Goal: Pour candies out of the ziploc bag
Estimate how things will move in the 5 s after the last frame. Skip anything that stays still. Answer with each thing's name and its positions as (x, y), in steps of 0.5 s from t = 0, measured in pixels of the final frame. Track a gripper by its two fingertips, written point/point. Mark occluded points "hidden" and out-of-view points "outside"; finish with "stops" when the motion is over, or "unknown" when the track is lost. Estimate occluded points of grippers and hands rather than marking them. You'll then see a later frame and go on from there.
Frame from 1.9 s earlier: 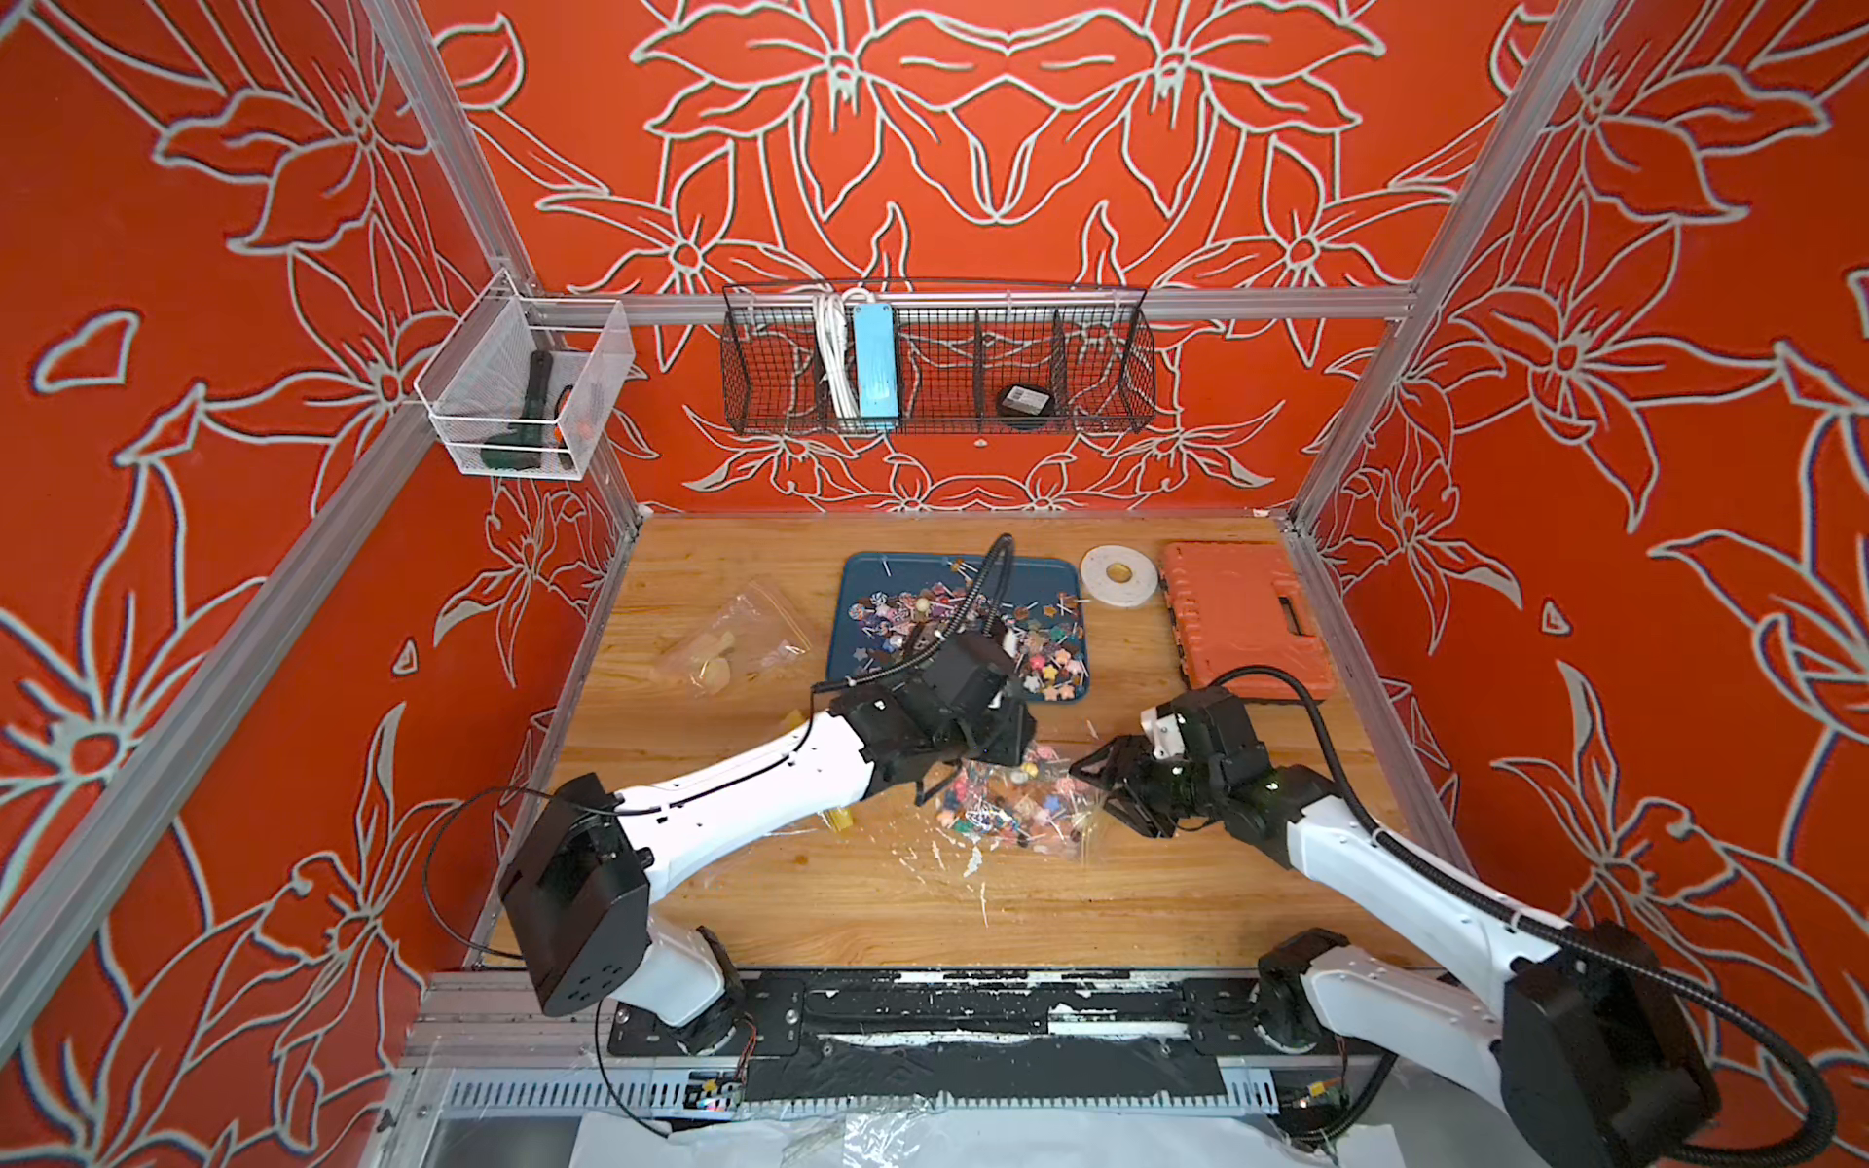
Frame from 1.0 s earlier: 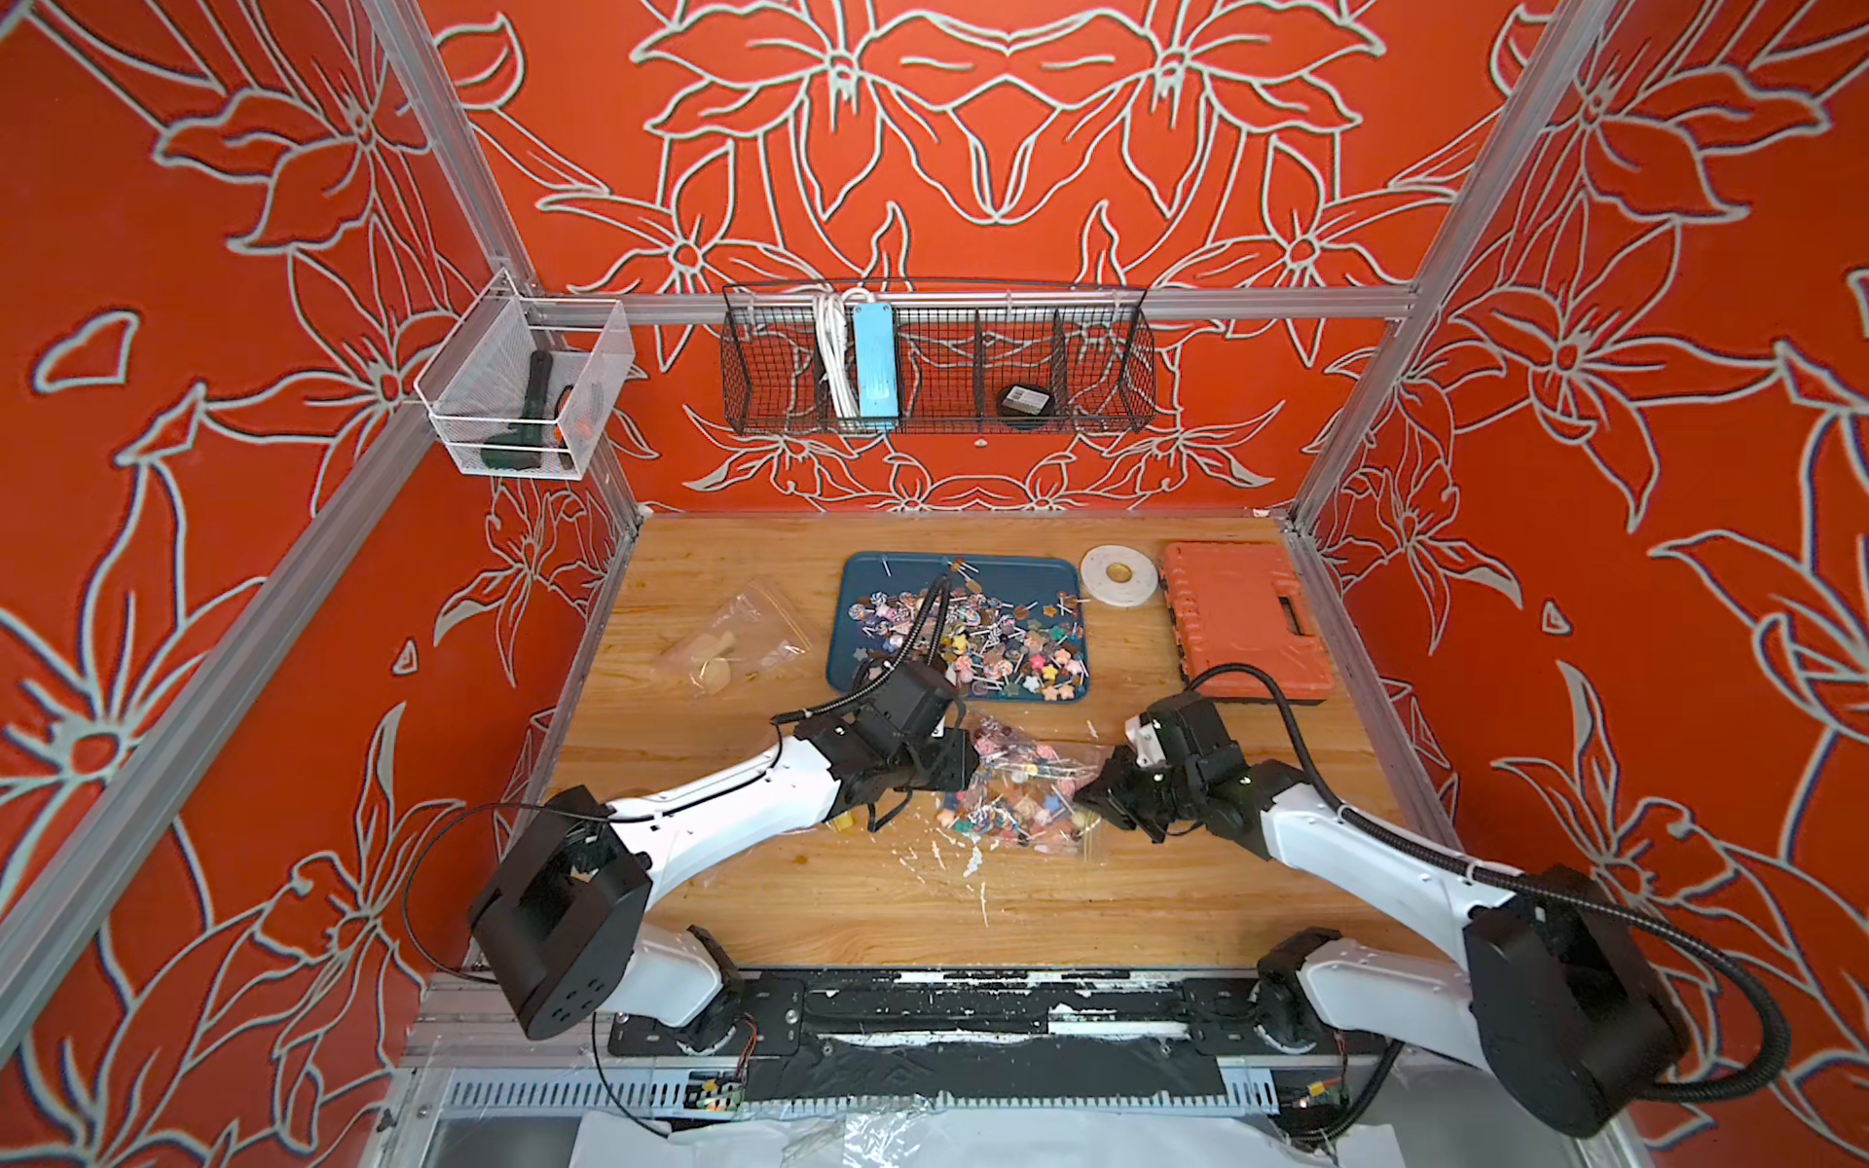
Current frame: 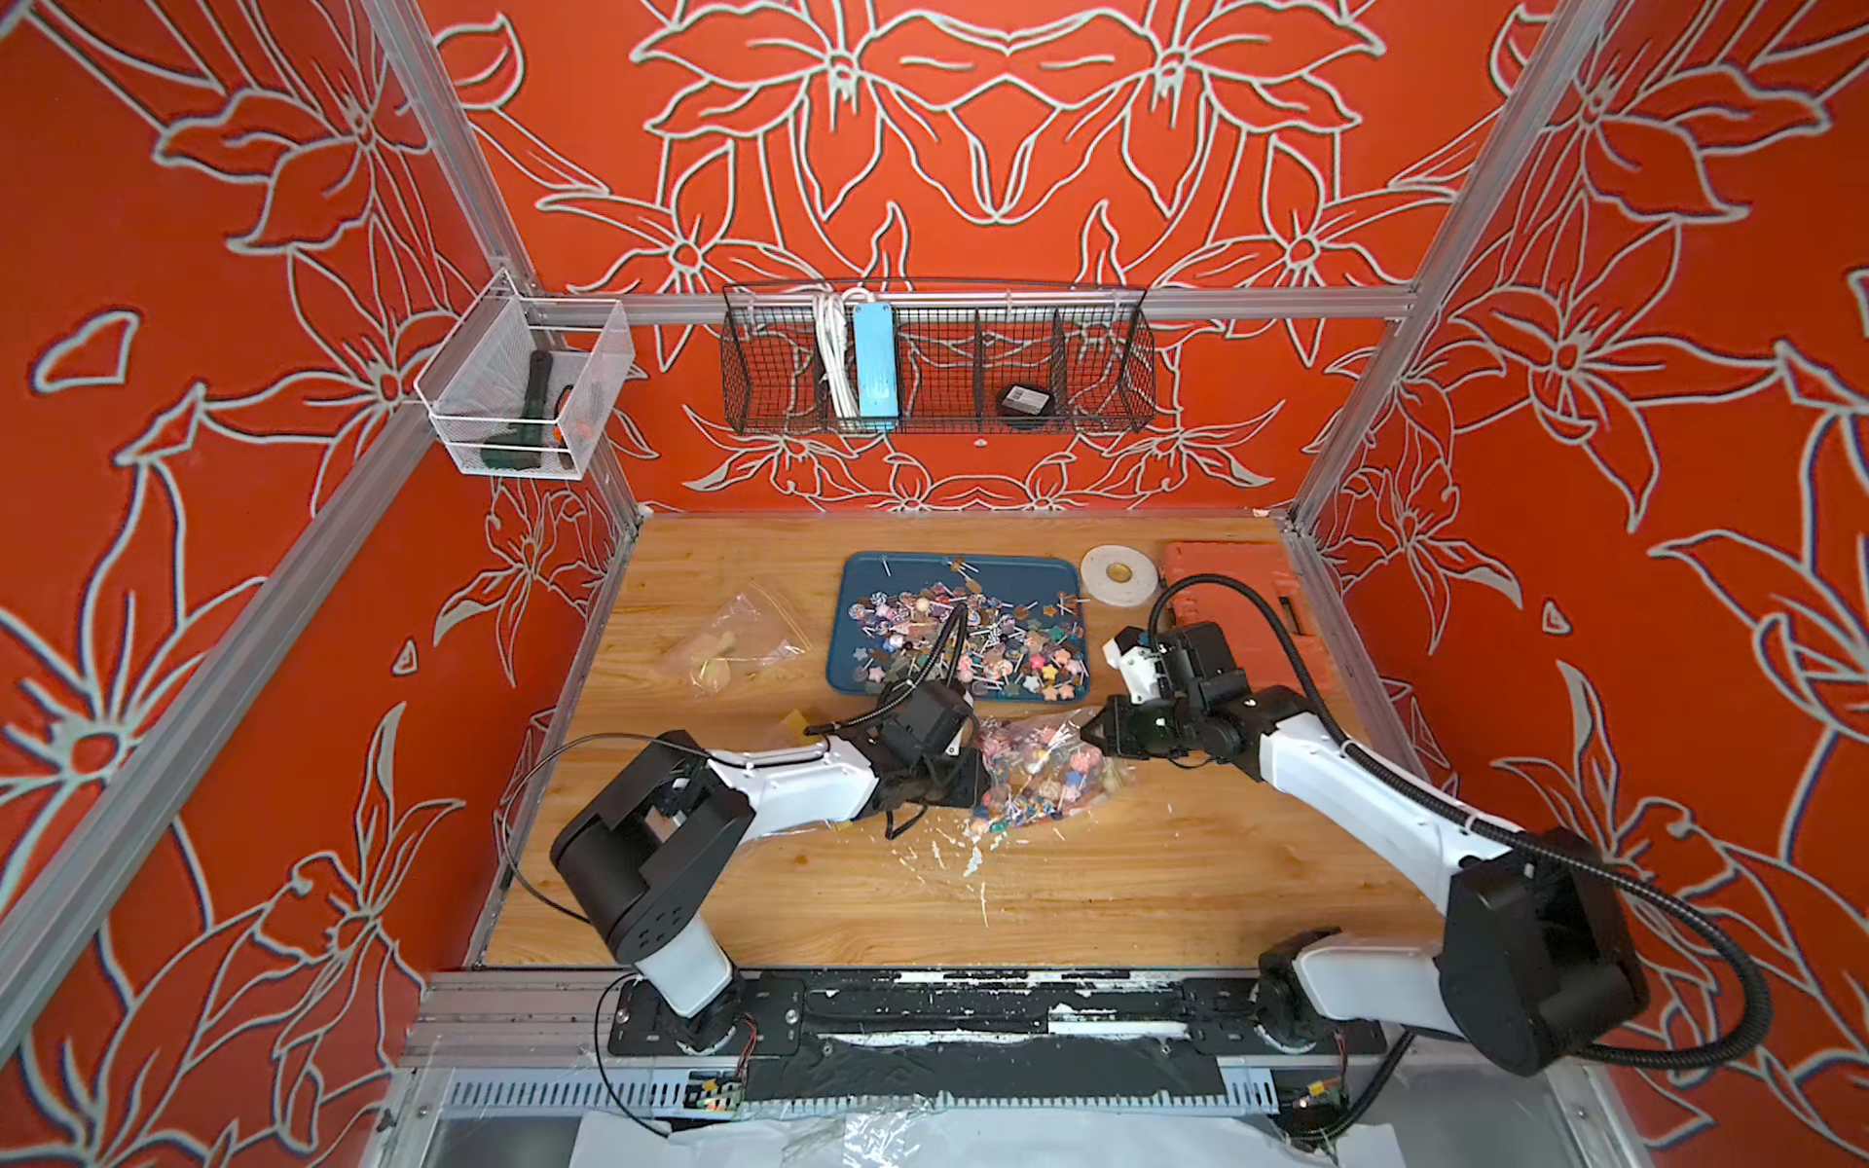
clear ziploc candy bag: (1043, 774) (1051, 777) (1060, 780) (1062, 780) (1065, 780) (1066, 780) (1066, 780) (1067, 777) (1071, 762) (1055, 701) (1033, 649)
left gripper: (978, 800)/(990, 783) (1005, 791)/(1016, 777) (1025, 788)/(1034, 777) (1022, 788)/(1030, 777) (1024, 787)/(1033, 775) (1032, 788)/(1041, 777) (1037, 788)/(1046, 777) (1034, 786)/(1043, 774) (1022, 773)/(1030, 759) (1003, 712)/(1011, 698) (983, 656)/(992, 642)
right gripper: (1078, 730)/(1086, 742) (1078, 730)/(1083, 742) (1075, 733)/(1083, 745) (1075, 733)/(1083, 745) (1075, 735)/(1083, 746) (1075, 736)/(1083, 748) (1075, 736)/(1083, 748) (1076, 735)/(1084, 746) (1082, 714)/(1088, 725) (1068, 655)/(1076, 666) (1045, 604)/(1054, 615)

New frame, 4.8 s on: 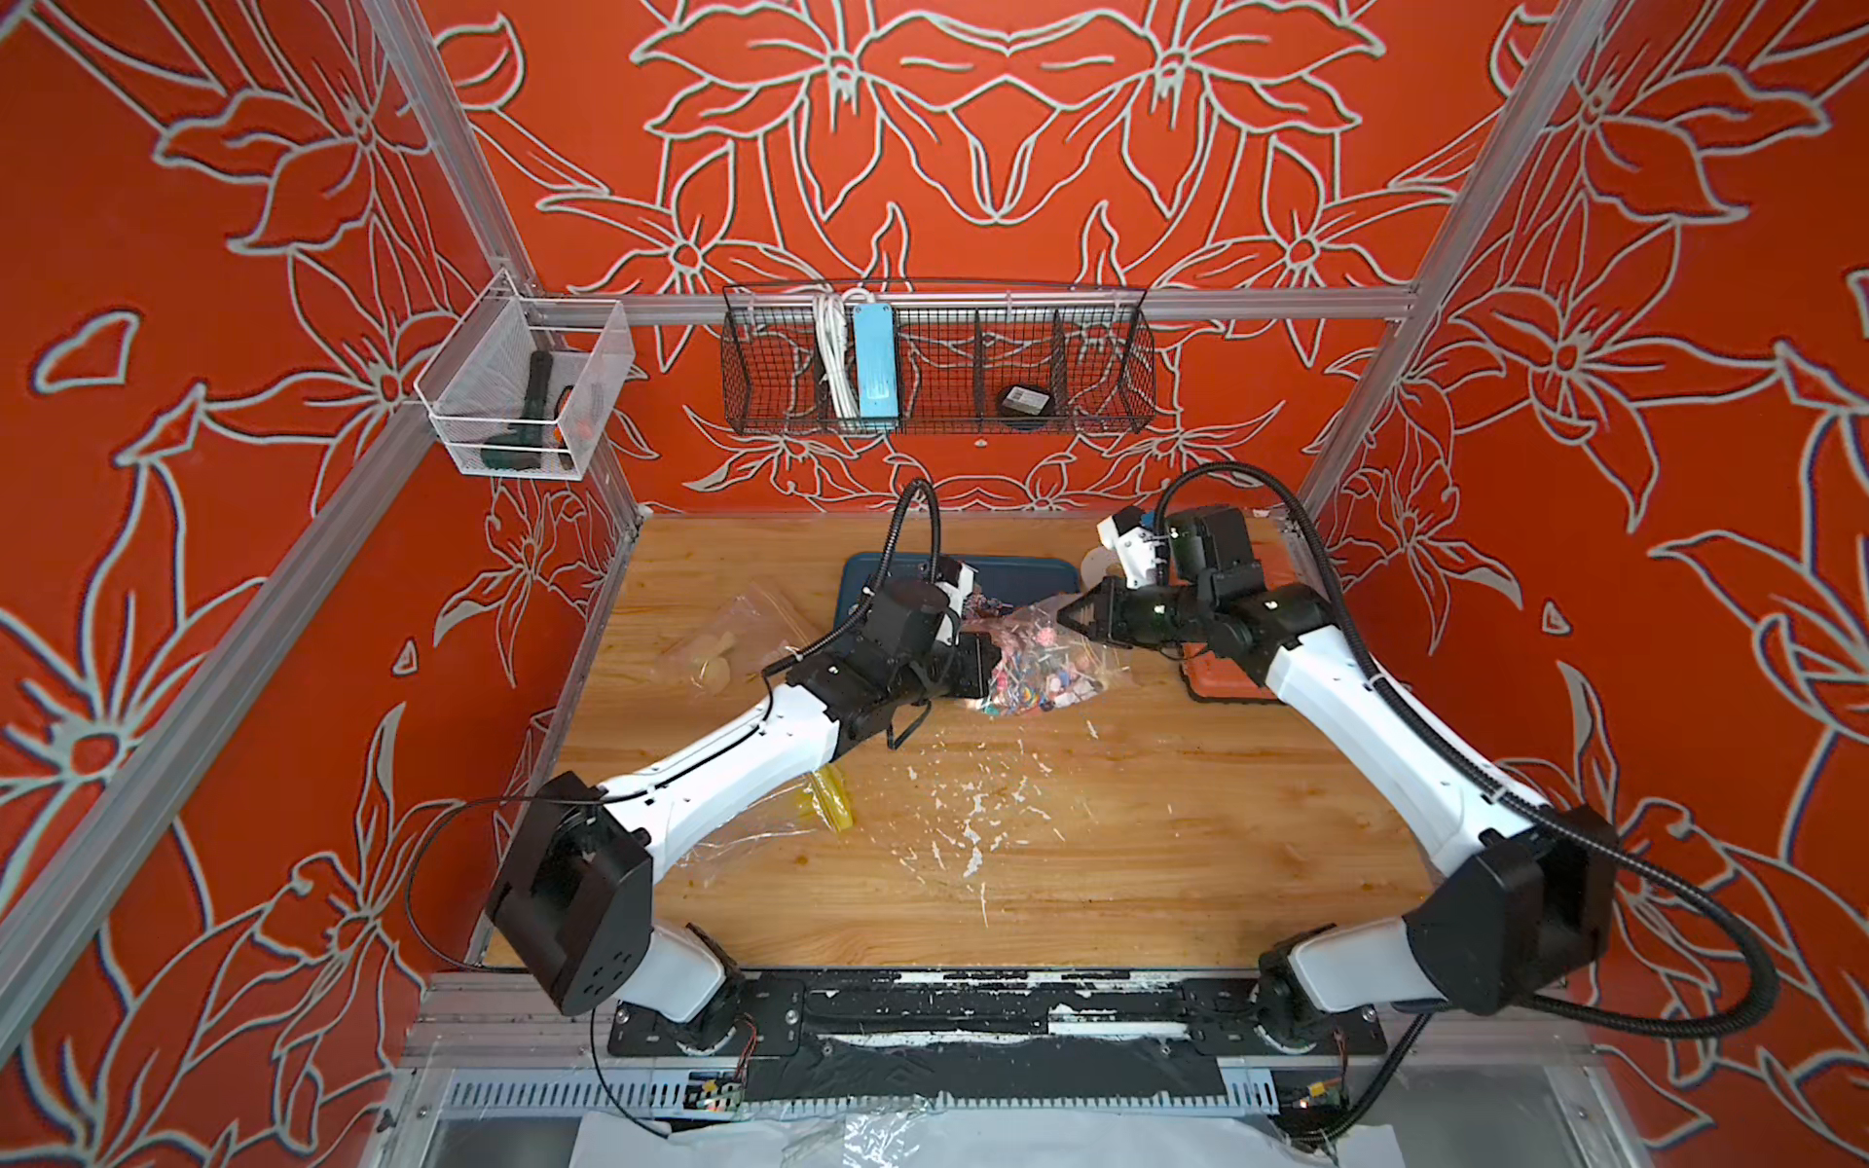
clear ziploc candy bag: (1043, 657) (1019, 638) (995, 619) (973, 605) (958, 606) (949, 602) stops
left gripper: (990, 669)/(999, 654) (973, 636)/(981, 623) (957, 604)/(963, 592) (942, 577)/(948, 565) (937, 570)/(944, 558) (938, 561)/(947, 549) (940, 561)/(949, 549) (940, 557)/(949, 545) stops
right gripper: (1057, 613)/(1066, 625) (1028, 589)/(1036, 601) (999, 565)/(1005, 577) (975, 549)/(982, 561) (977, 564)/(985, 576) (982, 579)/(991, 591) stops

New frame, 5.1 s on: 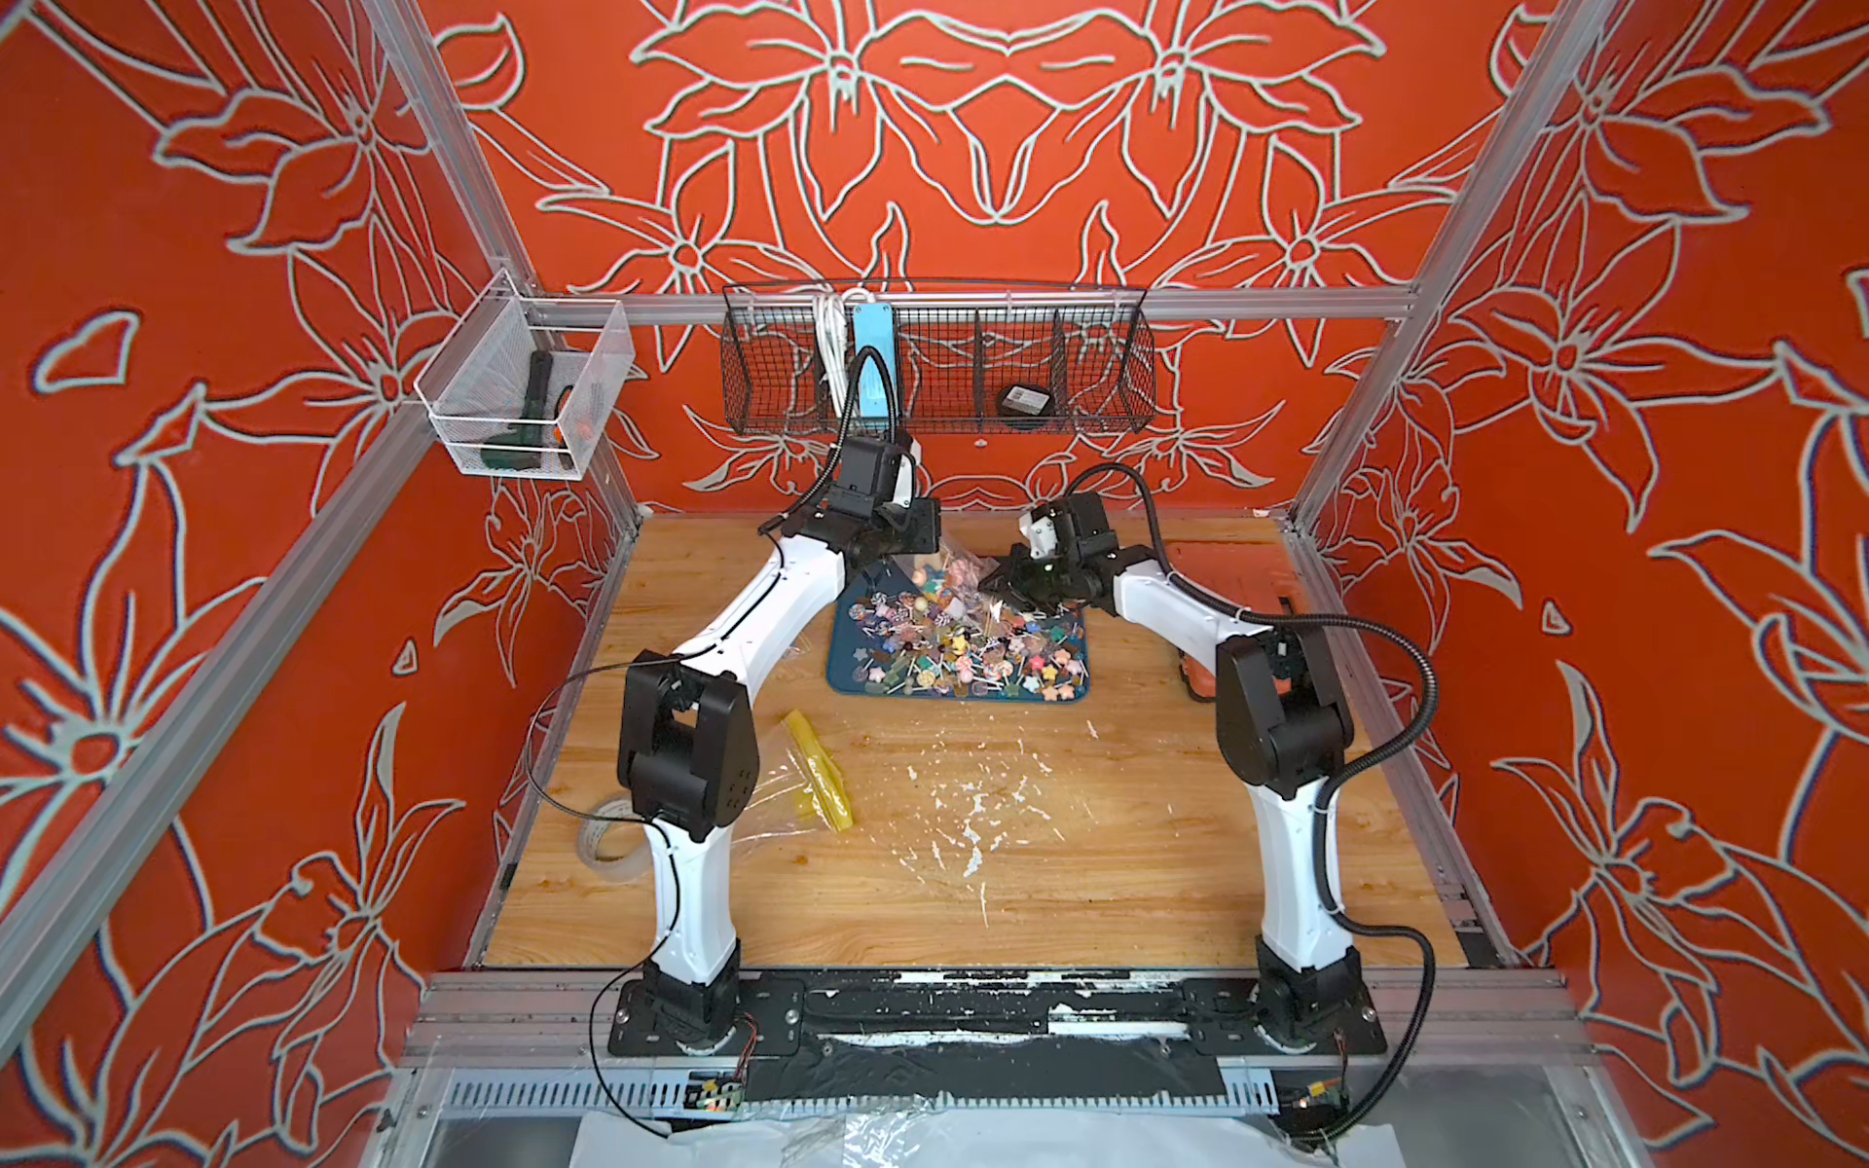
clear ziploc candy bag: (940, 593) (937, 593) (929, 590) (923, 590) (917, 590) (912, 590) (909, 590) (905, 591) (900, 593) stops
left gripper: (929, 549)/(940, 540) (926, 549)/(937, 540) (920, 549)/(932, 540) (913, 549)/(924, 540) (905, 549)/(917, 540) (895, 552)/(907, 544) (887, 555)/(899, 546) stops
right gripper: (978, 584)/(987, 596) (970, 584)/(978, 596) (955, 587)/(964, 599) (948, 584)/(956, 596) (940, 582)/(949, 594) (939, 578)/(948, 589) (939, 573)/(947, 585) (932, 575)/(941, 586) (923, 578)/(932, 590) (915, 578)/(924, 590) (907, 578)/(916, 590)

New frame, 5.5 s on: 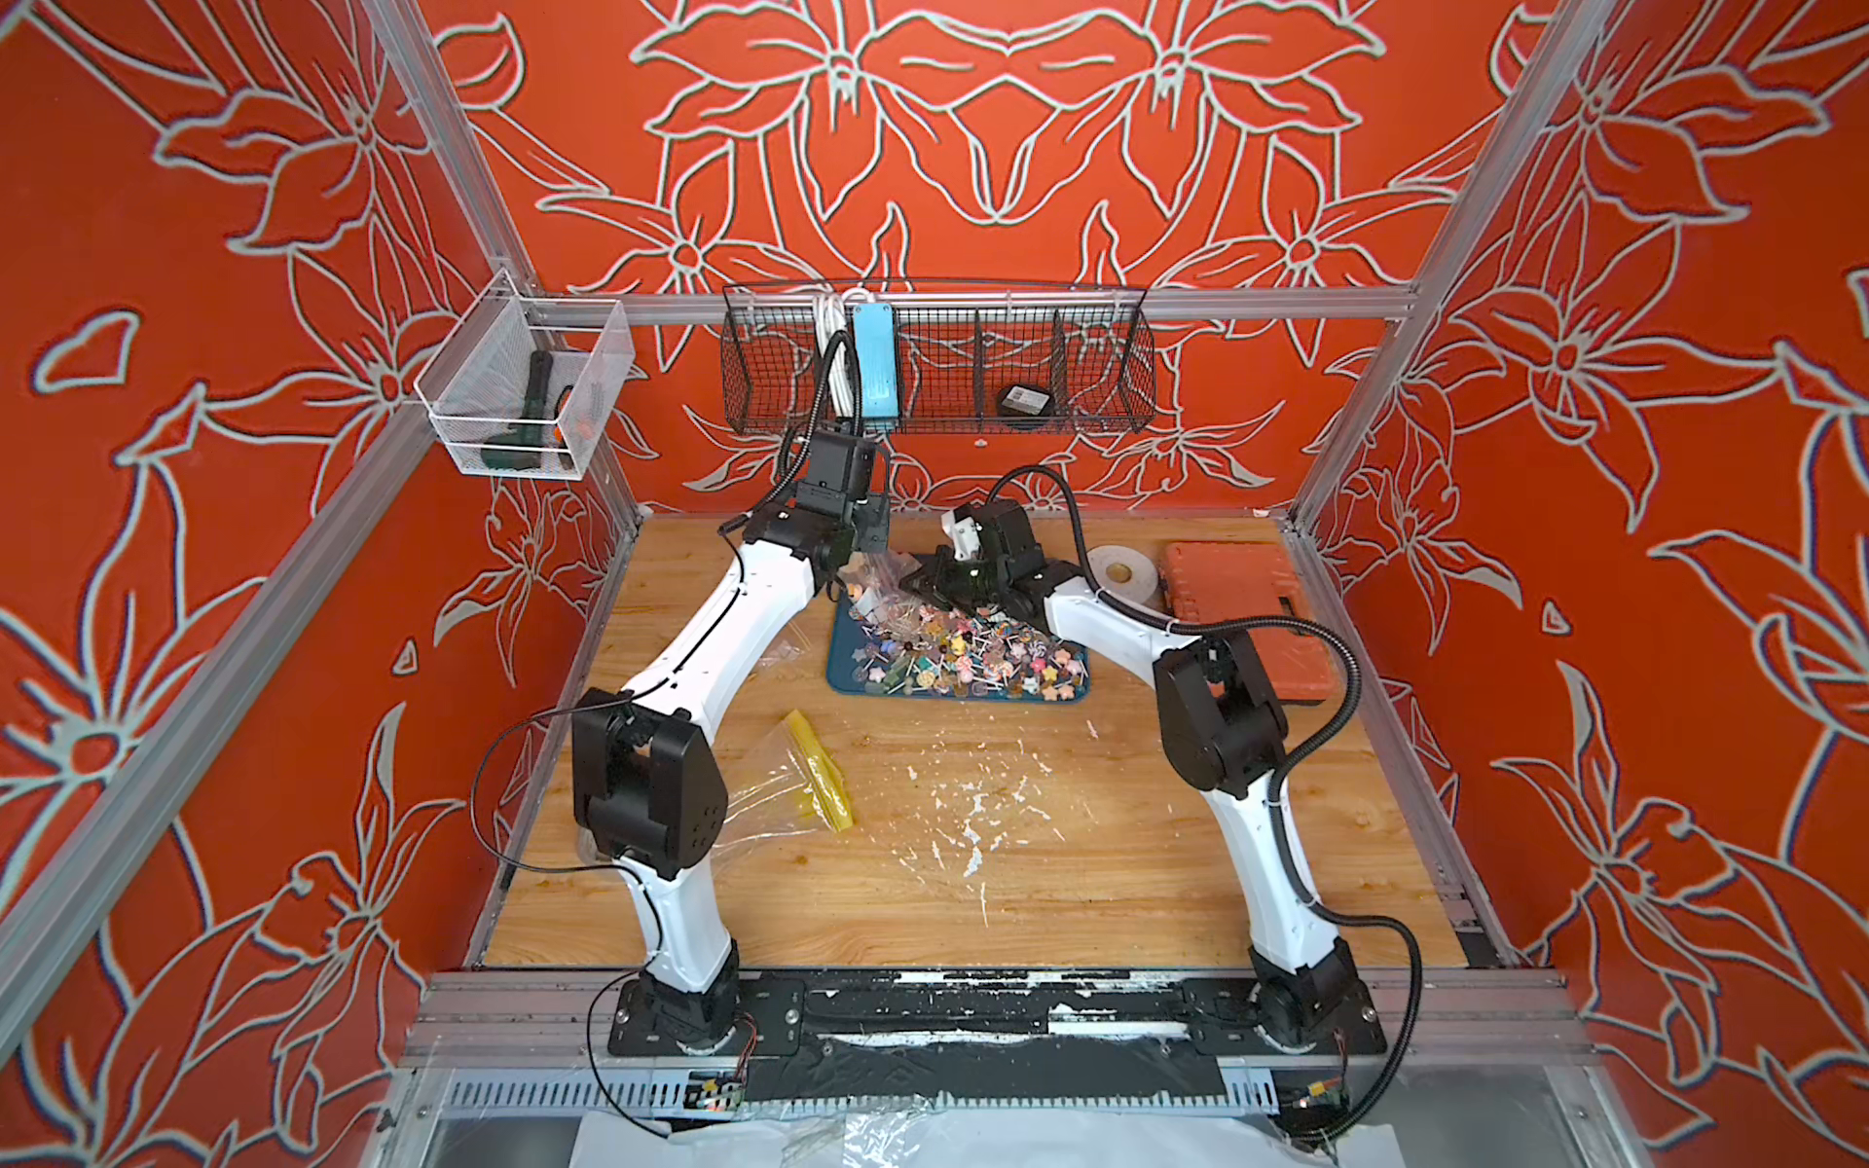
clear ziploc candy bag: (885, 593) (887, 591) (895, 590) (906, 590) (907, 587) (898, 580) (899, 576) (927, 580) (955, 591) (978, 594) (1005, 591)
left gripper: (870, 552)/(885, 543) (879, 548)/(893, 539) (886, 549)/(901, 540) (893, 554)/(908, 545) (896, 554)/(910, 545) (894, 545)/(909, 536) (898, 543)/(912, 534) (924, 561)/(939, 552) (946, 578)/(960, 569) (971, 568)/(984, 558) (1009, 547)/(1017, 534)
right gripper: (900, 578)/(908, 590) (904, 576)/(912, 588) (916, 575)/(924, 587) (932, 575)/(940, 587) (934, 573)/(943, 585) (920, 568)/(929, 579) (917, 566)/(926, 578) (954, 572)/(962, 583) (994, 584)/(1005, 601) (1026, 562)/(1032, 590) (1062, 515)/(1059, 557)

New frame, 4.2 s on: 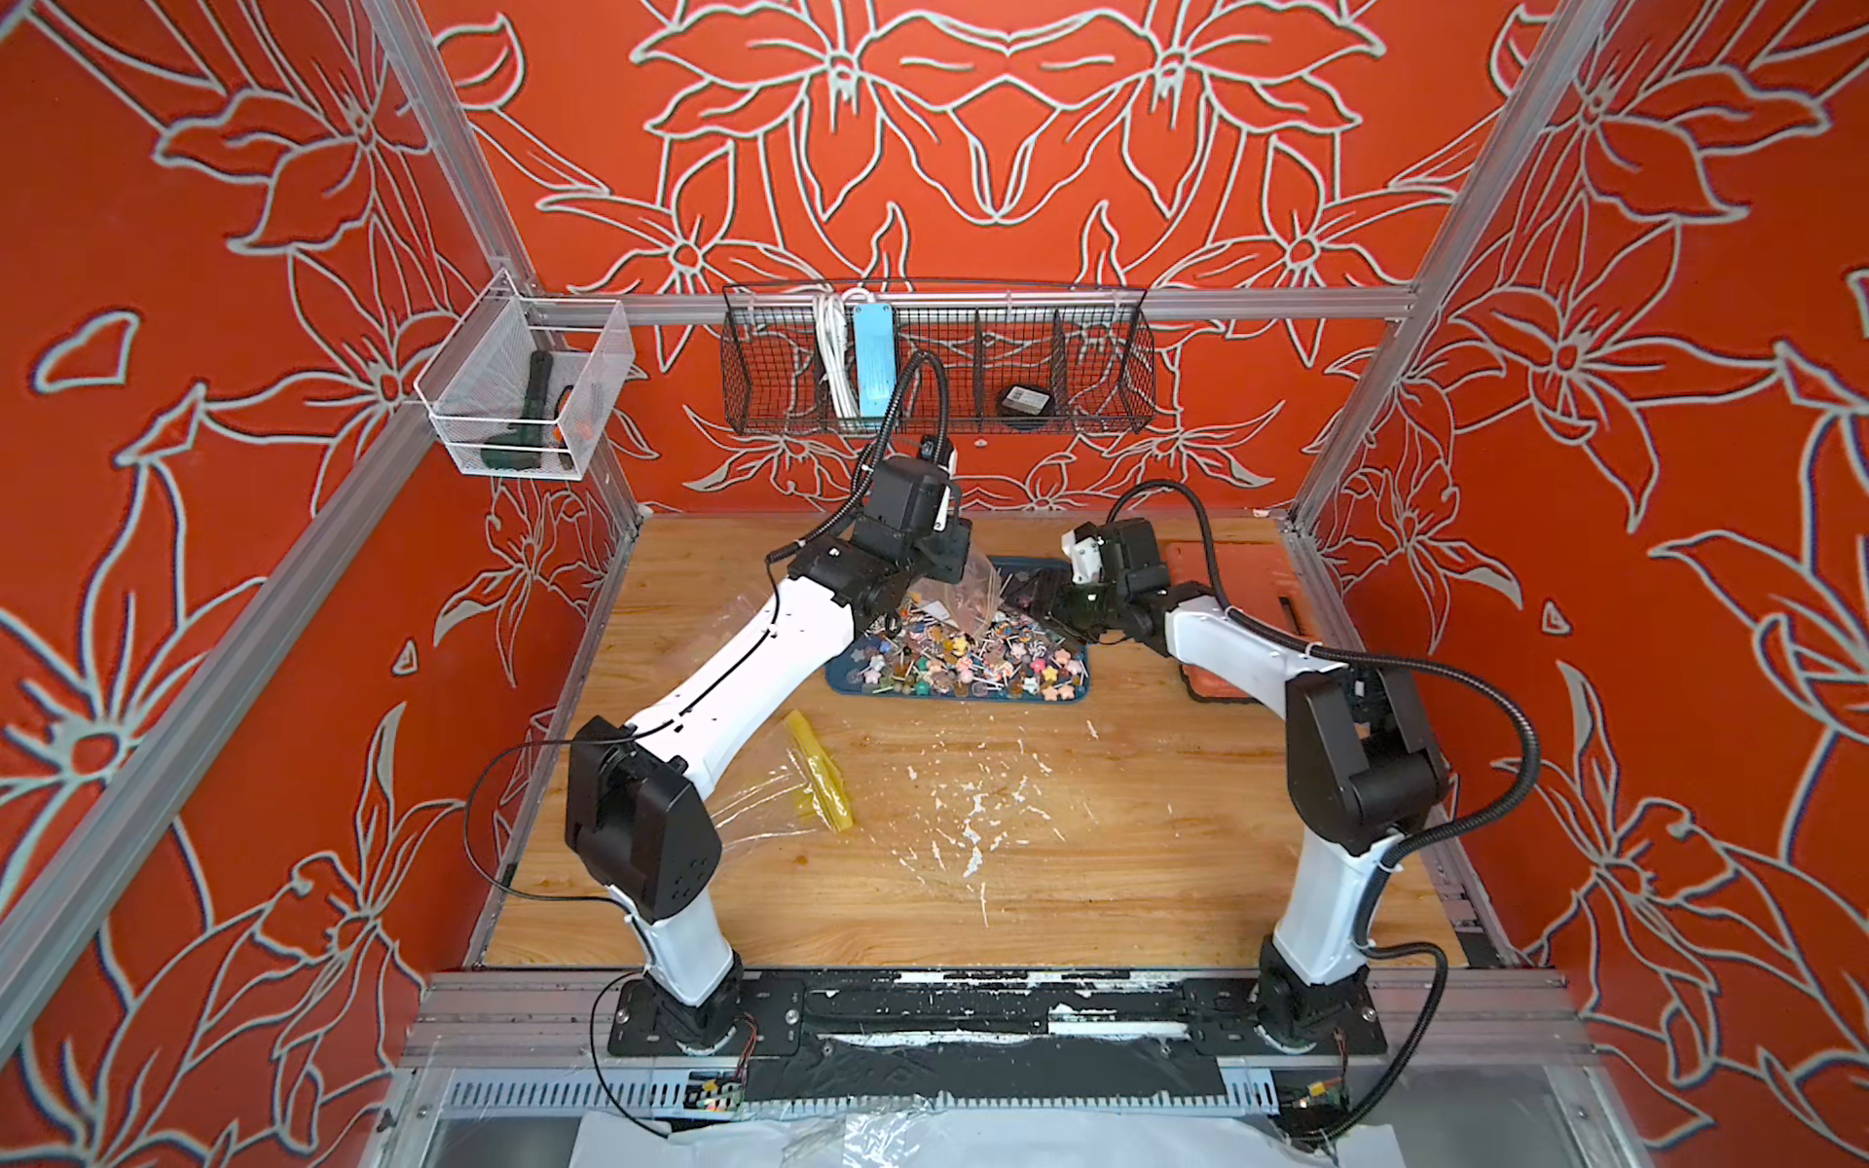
clear ziploc candy bag: (961, 596) (989, 593) (1017, 590) (1027, 590) (1035, 592) (1048, 583) (1051, 588) (1040, 580) (1024, 581) (1003, 593) (998, 587)
left gripper: (949, 581)/(964, 572) (986, 560)/(997, 548) (1024, 539)/(1030, 524) (1043, 553)/(1046, 538) (1048, 560)/(1051, 545) (1048, 556)/(1051, 541) (1044, 545)/(1044, 531) (1045, 538)/(1043, 526) (1046, 537)/(1043, 525) (1046, 535)/(1043, 521) (1039, 520)/(1035, 505)
right gripper: (1005, 590)/(1016, 610) (1040, 543)/(1043, 577) (1076, 497)/(1069, 544) (1072, 488)/(1077, 542) (1064, 485)/(1073, 536) (1051, 494)/(1058, 516) (1044, 506)/(1049, 523) (1035, 501)/(1046, 523) stops

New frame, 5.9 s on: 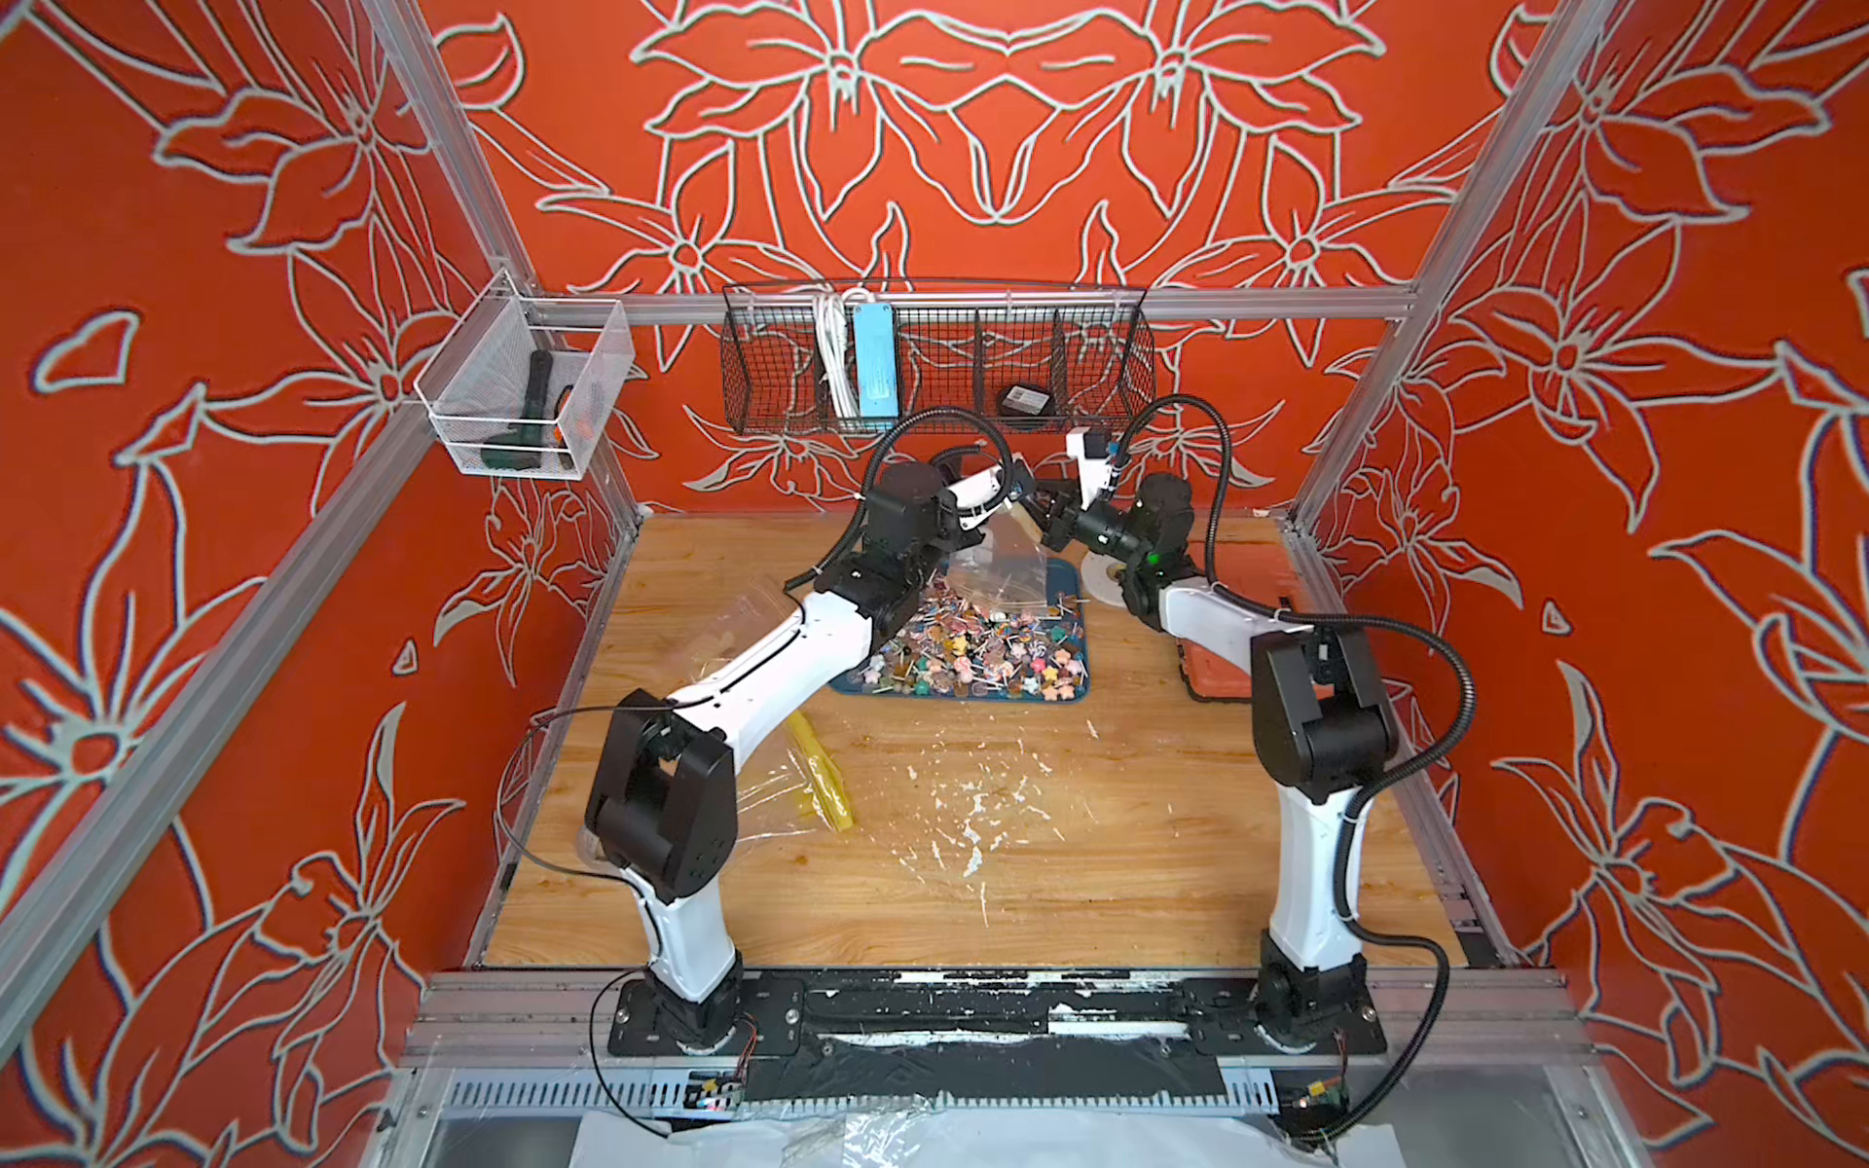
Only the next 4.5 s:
clear ziploc candy bag: (996, 566) (1060, 660) (1124, 753) (1130, 787) (1135, 820) (1142, 835) (1149, 845) (1146, 824) (1140, 796) (1134, 768)
left gripper: (1025, 488)/(1019, 473) (956, 556)/(962, 523) (888, 625)/(905, 572) (877, 645)/(888, 592) (867, 665)/(871, 612) (852, 670)/(853, 620) (835, 671)/(836, 624) (808, 672)/(816, 633) (778, 673)/(795, 642) (748, 674)/(775, 652)
right gripper: (1019, 496)/(1028, 511) (1072, 590)/(1080, 603) (1124, 683)/(1133, 695) (1134, 691)/(1140, 708) (1143, 699)/(1146, 722) (1141, 735)/(1143, 757) (1137, 777)/(1137, 798) (1153, 767)/(1152, 791) (1175, 743)/(1173, 773) (1196, 720)/(1193, 754)

